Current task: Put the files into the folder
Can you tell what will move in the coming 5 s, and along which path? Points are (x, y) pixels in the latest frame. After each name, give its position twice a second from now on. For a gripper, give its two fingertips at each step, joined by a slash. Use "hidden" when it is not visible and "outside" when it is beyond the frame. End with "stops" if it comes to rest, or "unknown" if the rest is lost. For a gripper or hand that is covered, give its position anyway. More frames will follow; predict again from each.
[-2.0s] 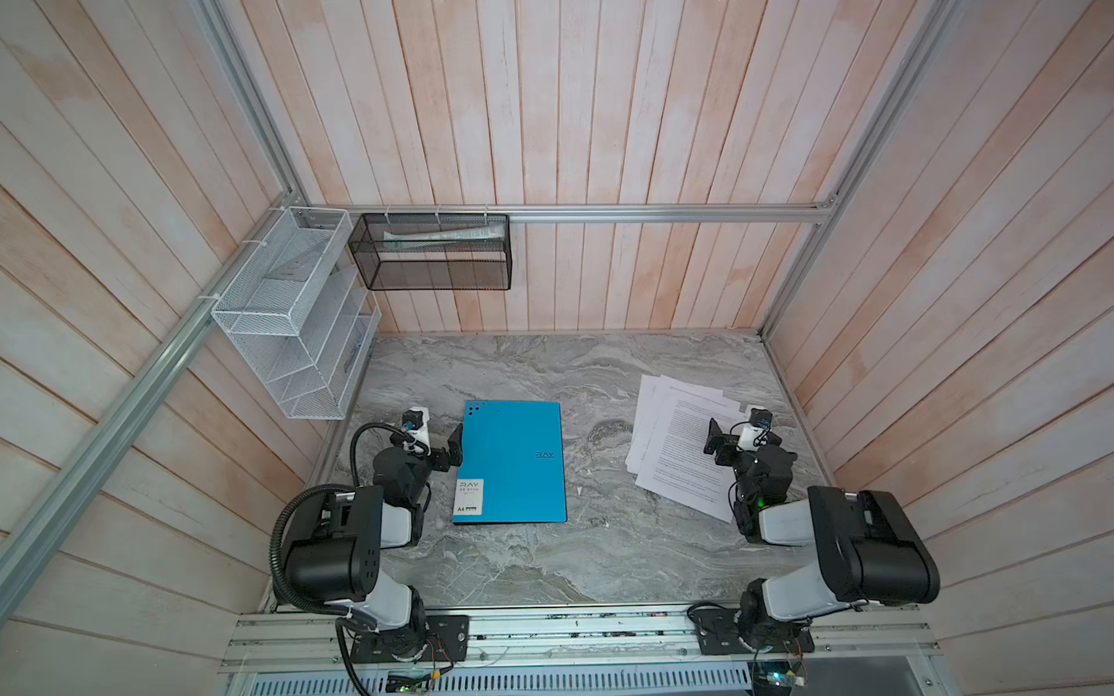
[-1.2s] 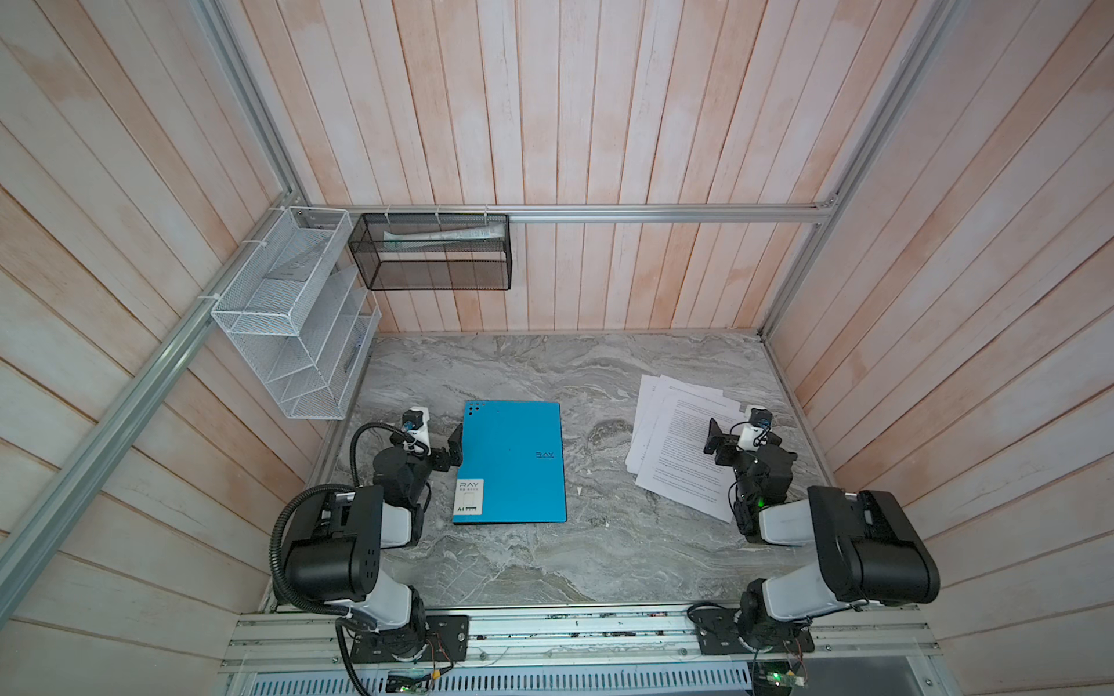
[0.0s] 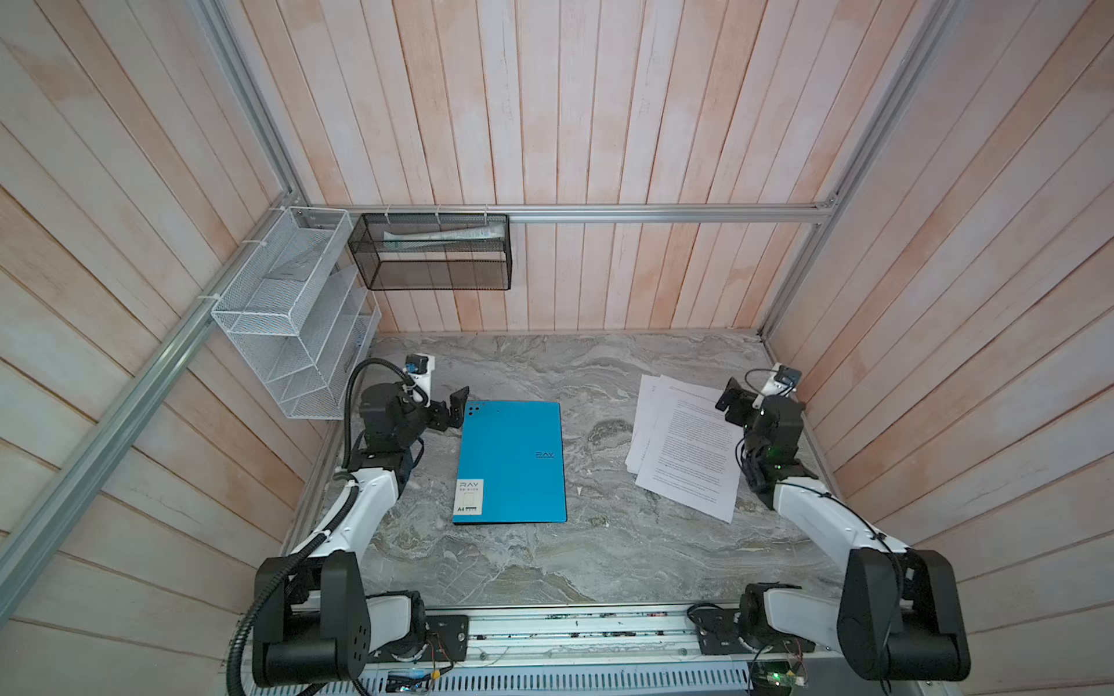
blue folder with black interior: (512, 461) (512, 461) (512, 461) (512, 461) (543, 465) stops
robot's left gripper: (427, 381)/(467, 389) (472, 440)/(504, 436) (458, 454)/(493, 449) (460, 459)/(495, 455) (491, 457)/(522, 457) (482, 435)/(517, 437) (480, 435)/(514, 443) (501, 491)/(510, 535) (510, 498)/(509, 541) (516, 498)/(516, 526) (519, 498)/(519, 523)
robot's right gripper: (733, 381)/(775, 396) (666, 416)/(698, 429) (631, 447)/(661, 457) (610, 458)/(638, 464) (598, 470)/(625, 476) (545, 504)/(572, 516) (536, 506)/(555, 523) (629, 450)/(644, 471) (632, 460)/(651, 480) stops

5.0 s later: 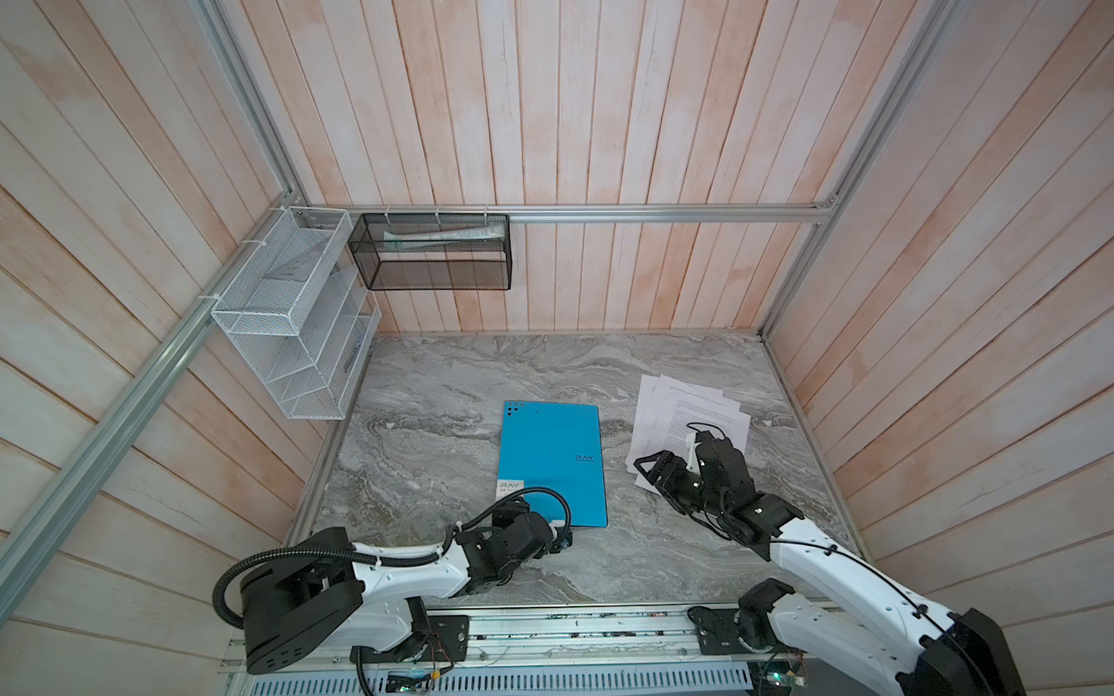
blue folder with black interior: (552, 465) (552, 456) (552, 454) (548, 451) (551, 446) (570, 440) (574, 441) (569, 444) (560, 445) (551, 446) (534, 451)
robot's left gripper: (519, 498)/(519, 523) (518, 504)/(518, 505) (516, 501)/(516, 501) (515, 498)/(517, 505) (512, 477)/(522, 503) (475, 437)/(500, 462) (463, 389)/(500, 405) (446, 404)/(481, 402) (463, 405)/(491, 398) (458, 413)/(487, 403) (456, 409)/(456, 409)
robot's right gripper: (637, 461)/(656, 481) (640, 460)/(659, 479) (608, 474)/(626, 490) (578, 470)/(585, 476) (575, 456)/(575, 456) (591, 434)/(591, 434) (566, 437)/(571, 438) (534, 439)/(543, 440) (498, 455)/(507, 454) (482, 467)/(493, 465) (506, 460)/(517, 458)

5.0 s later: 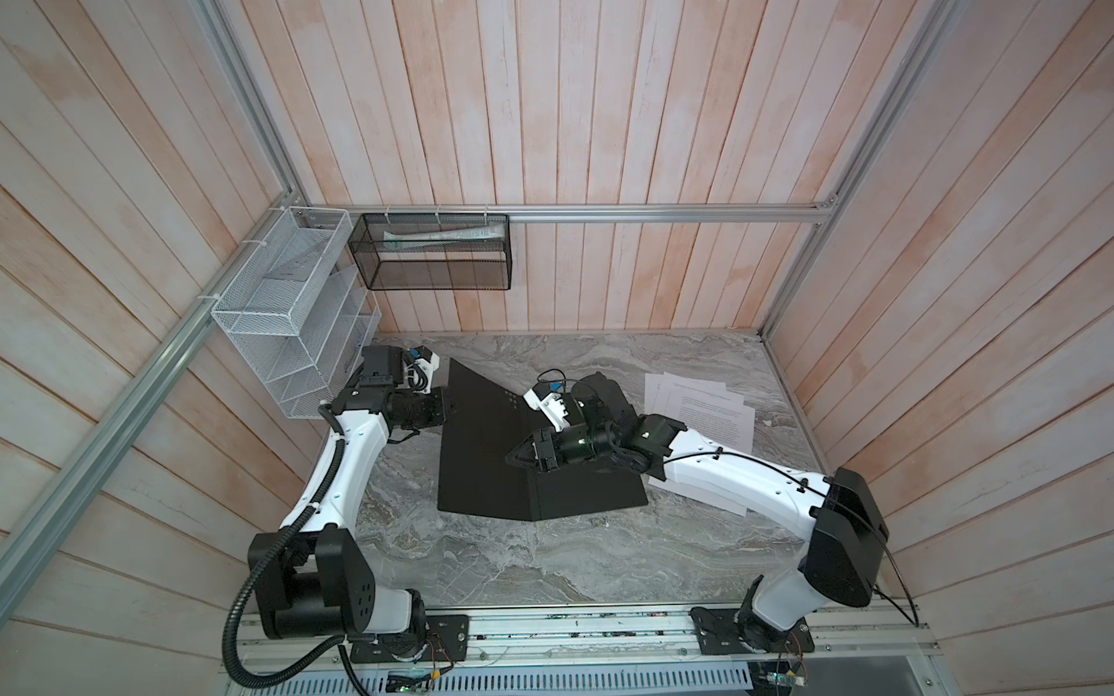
robot's left gripper: (456, 409)/(456, 409) (454, 402)/(461, 401) (438, 418)/(457, 417) (425, 416)/(454, 417) (467, 422)/(490, 424) (509, 449)/(515, 441) (501, 463)/(508, 457) stops
robot's right gripper: (506, 459)/(517, 458) (536, 460)/(549, 460) (566, 479)/(580, 481) (579, 477)/(594, 478) (589, 452)/(602, 452) (574, 451)/(586, 450) (556, 461)/(567, 462) (539, 463)/(549, 463) stops

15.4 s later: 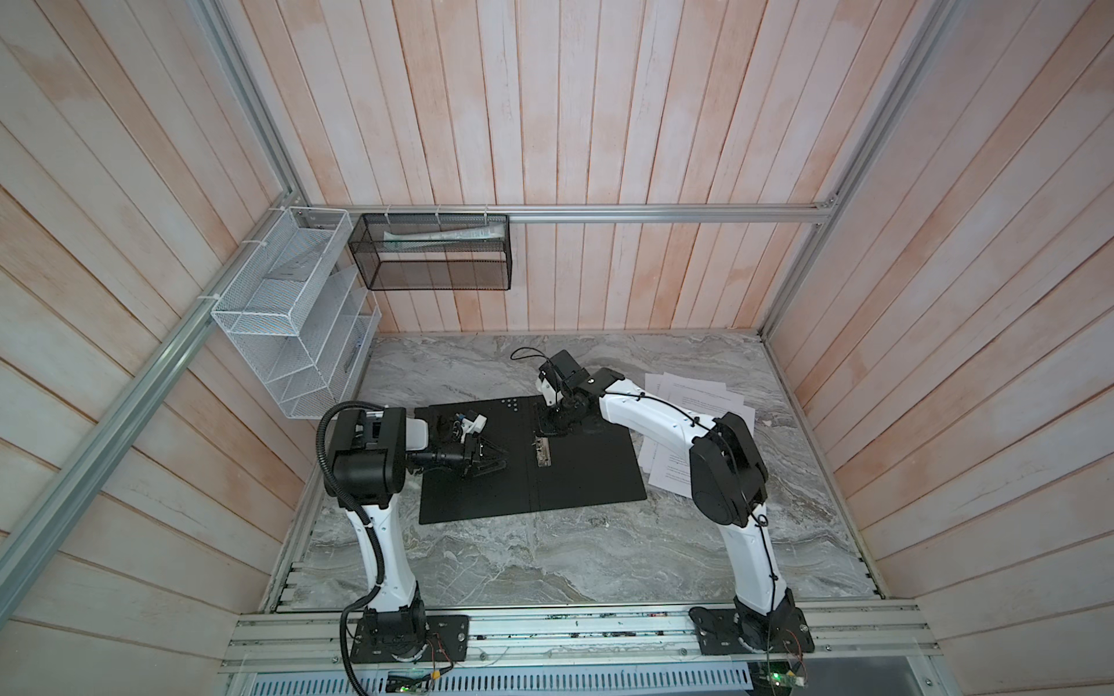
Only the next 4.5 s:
robot's left gripper: (505, 464)/(508, 456) (500, 456)/(506, 449) (525, 464)/(534, 466) (527, 460)/(539, 464) (530, 443)/(544, 447) (510, 408)/(525, 412) (495, 453)/(501, 452) (499, 465)/(505, 464) stops
robot's right gripper: (537, 433)/(537, 433) (547, 423)/(549, 423) (588, 439)/(591, 439) (589, 446)/(592, 446) (592, 442)/(595, 442) (558, 454)/(558, 454) (536, 453)/(536, 453) (523, 435)/(523, 435) (530, 411)/(530, 411) (553, 432)/(554, 432)

